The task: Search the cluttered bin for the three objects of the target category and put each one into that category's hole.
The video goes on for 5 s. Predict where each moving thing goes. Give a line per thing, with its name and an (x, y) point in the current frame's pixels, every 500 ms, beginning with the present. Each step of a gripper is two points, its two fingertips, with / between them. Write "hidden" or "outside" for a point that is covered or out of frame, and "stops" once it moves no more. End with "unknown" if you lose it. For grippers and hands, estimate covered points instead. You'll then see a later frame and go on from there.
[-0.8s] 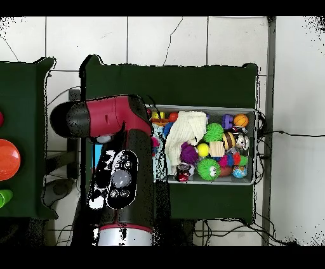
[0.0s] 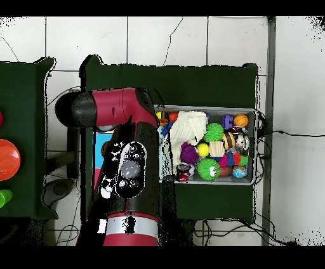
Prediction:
gripper: (122, 110)/(126, 109) (119, 94)/(119, 94) (113, 97)/(113, 97) (113, 128)/(113, 128) (114, 129)/(114, 129) (110, 123)/(110, 123) (106, 117)/(106, 117) (104, 110)/(104, 110) (106, 111)/(106, 111) (109, 115)/(109, 115) (110, 116)/(110, 116)

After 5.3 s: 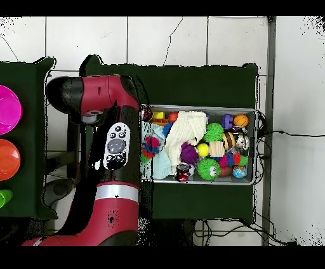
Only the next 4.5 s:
gripper: (111, 118)/(111, 118) (111, 118)/(111, 118) (115, 115)/(115, 115) (117, 118)/(117, 118) (117, 121)/(117, 121) (115, 122)/(115, 122) (116, 125)/(116, 125) (121, 129)/(121, 129) (136, 134)/(136, 134) (147, 136)/(147, 136)

